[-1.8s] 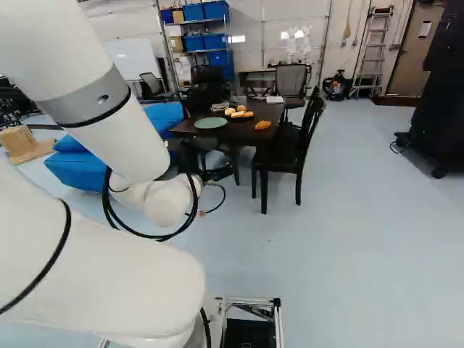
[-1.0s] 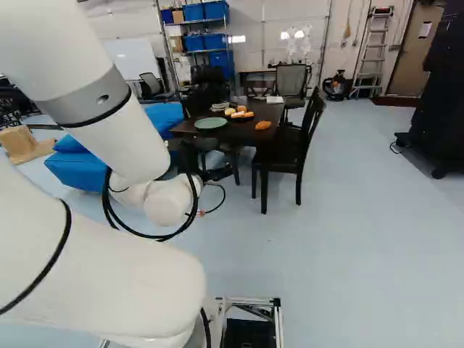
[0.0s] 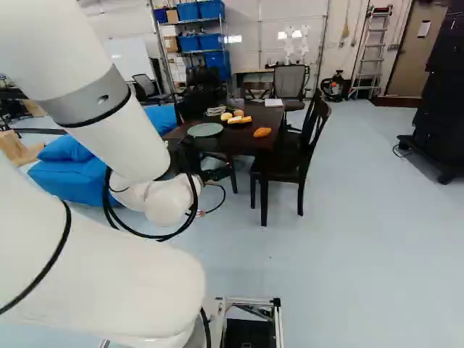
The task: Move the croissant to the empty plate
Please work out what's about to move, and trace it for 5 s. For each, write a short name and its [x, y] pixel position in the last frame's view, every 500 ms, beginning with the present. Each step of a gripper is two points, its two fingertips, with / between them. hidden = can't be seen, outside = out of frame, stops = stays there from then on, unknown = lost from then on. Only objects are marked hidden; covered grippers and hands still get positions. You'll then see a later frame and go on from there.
golden croissant: [262, 132] [252, 137] [241, 142] [238, 148] [242, 153] stops
black gripper with orange fingertips: [190, 165]/[224, 169] [190, 165]/[224, 169] [190, 165]/[224, 169] [190, 165]/[224, 169] [190, 165]/[224, 169] [190, 165]/[224, 169] [191, 163]/[225, 166] [194, 156]/[228, 159] [198, 147]/[231, 150] [202, 142]/[235, 145] [208, 137]/[240, 142]

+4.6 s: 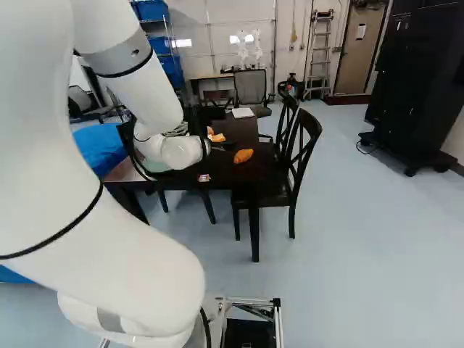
black gripper with orange fingertips: [203, 141]/[236, 144] [209, 136]/[241, 141] [213, 134]/[244, 140] [217, 132]/[247, 138] [221, 131]/[250, 138] [224, 133]/[252, 141] [226, 135]/[253, 144] [227, 137]/[252, 148] [229, 140]/[252, 151] stops

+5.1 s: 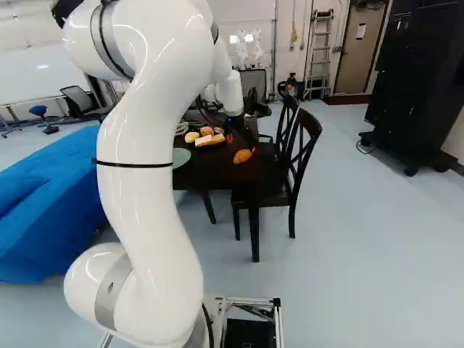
black gripper with orange fingertips: [231, 141]/[253, 152] [232, 143]/[254, 152] [233, 146]/[255, 154] [233, 149]/[255, 155] [236, 149]/[257, 155] [236, 150]/[256, 157] [238, 153]/[252, 159] [240, 153]/[251, 158] [241, 152]/[251, 158] [241, 151]/[251, 156] [238, 146]/[248, 151]

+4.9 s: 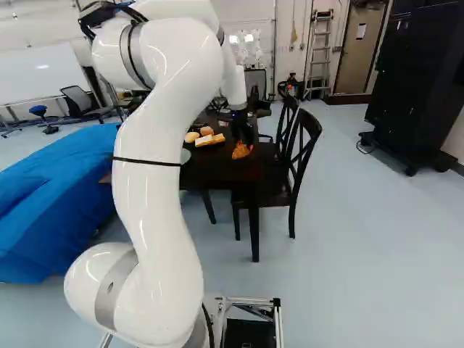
golden croissant: [241, 152] [235, 147] [226, 145] [218, 144] [208, 143] [199, 141] [189, 141] [180, 141] [172, 143] [170, 149] [173, 155]
black gripper with orange fingertips: [239, 147]/[249, 152] [233, 142]/[244, 146] [225, 140]/[236, 144] [216, 139]/[228, 142] [207, 135]/[218, 141] [196, 136]/[207, 140] [186, 137]/[198, 139] [176, 137]/[188, 138] [167, 138]/[180, 140] [165, 145]/[178, 146] [167, 152]/[181, 153]

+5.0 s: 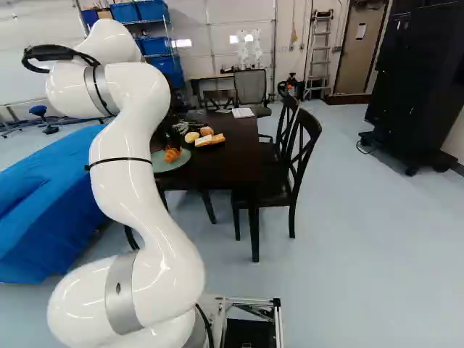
black gripper with orange fingertips: [167, 152]/[181, 153] [167, 152]/[181, 153] [166, 152]/[182, 153] [166, 153]/[182, 153] [163, 151]/[185, 151] [160, 150]/[186, 149] [160, 150]/[186, 149] [159, 146]/[185, 146] [157, 141]/[183, 141] [154, 136]/[182, 137] [154, 135]/[182, 137]

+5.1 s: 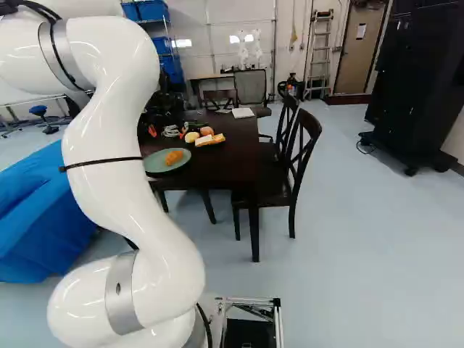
black gripper with orange fingertips: [154, 136]/[182, 137] [154, 136]/[182, 137] [158, 136]/[186, 139] [161, 137]/[189, 140] [166, 139]/[195, 142] [173, 141]/[203, 146] [179, 143]/[211, 147] [184, 146]/[217, 150] [187, 153]/[221, 156] [188, 158]/[222, 161] [189, 162]/[223, 166]

